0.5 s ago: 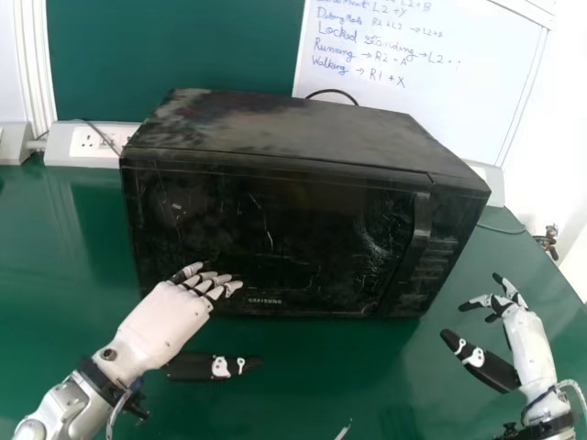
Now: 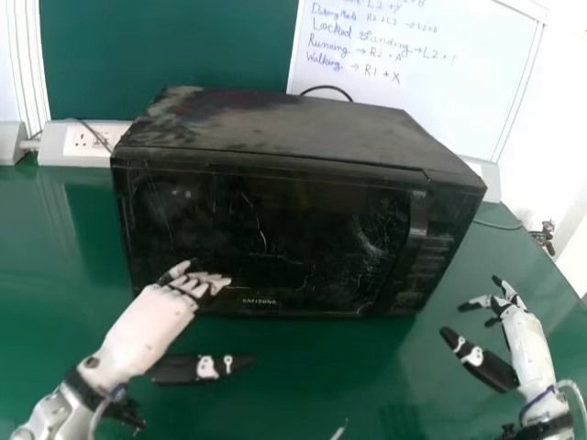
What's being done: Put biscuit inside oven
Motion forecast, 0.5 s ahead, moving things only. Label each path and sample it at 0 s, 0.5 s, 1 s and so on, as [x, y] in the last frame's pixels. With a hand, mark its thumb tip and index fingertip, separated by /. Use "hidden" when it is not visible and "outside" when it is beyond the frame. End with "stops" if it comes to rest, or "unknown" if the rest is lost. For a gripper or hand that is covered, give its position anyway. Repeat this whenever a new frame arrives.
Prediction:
left robot hand: [256, 358]/[233, 280] [158, 320]/[167, 283]

